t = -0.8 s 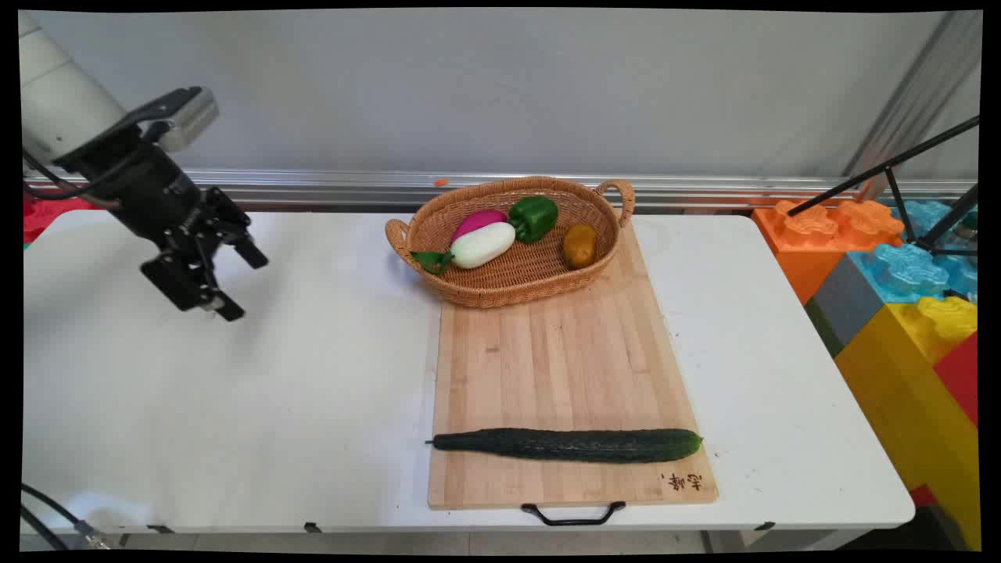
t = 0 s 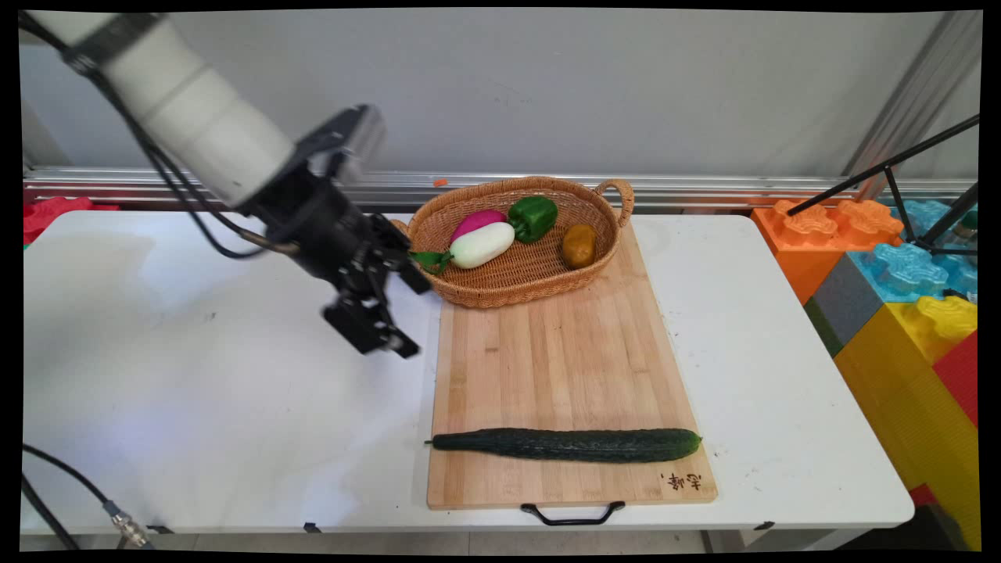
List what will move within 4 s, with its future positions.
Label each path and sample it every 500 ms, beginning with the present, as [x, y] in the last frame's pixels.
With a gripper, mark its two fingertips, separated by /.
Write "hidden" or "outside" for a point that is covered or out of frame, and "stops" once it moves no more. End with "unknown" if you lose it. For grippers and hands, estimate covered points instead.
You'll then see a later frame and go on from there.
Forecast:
long dark green cucumber: [568, 446] [568, 446] [568, 446] [568, 445] [579, 438] [590, 430] [605, 417] [633, 304] [604, 219]
black robot gripper: [413, 352]/[425, 289] [480, 408]/[484, 340] [520, 453]/[524, 380] [539, 472]/[539, 404] [549, 460]/[550, 405] [560, 448]/[561, 407] [575, 431]/[576, 402] [601, 319]/[597, 295] [579, 231]/[574, 211]

